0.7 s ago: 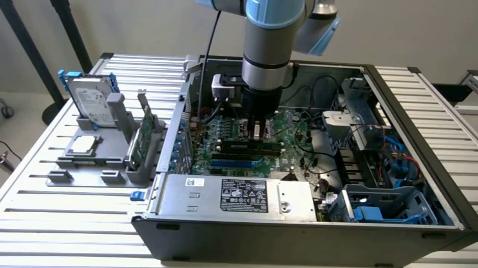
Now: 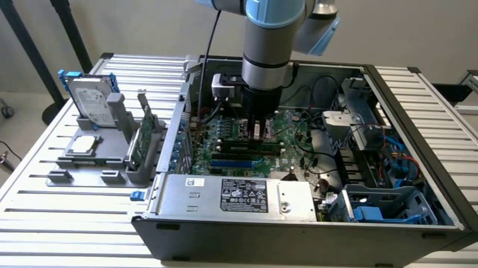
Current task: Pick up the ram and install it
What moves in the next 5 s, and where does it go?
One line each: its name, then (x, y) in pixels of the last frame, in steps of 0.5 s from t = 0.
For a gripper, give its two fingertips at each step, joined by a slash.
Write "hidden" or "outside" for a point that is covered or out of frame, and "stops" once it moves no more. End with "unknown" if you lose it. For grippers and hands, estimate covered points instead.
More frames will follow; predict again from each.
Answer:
gripper: (252, 147)/(252, 151) (253, 144)/(253, 148) (253, 140)/(253, 144) (253, 141)/(253, 142) (253, 141)/(253, 142) (253, 141)/(253, 142) (253, 141)/(253, 142) (253, 143)/(253, 143) stops

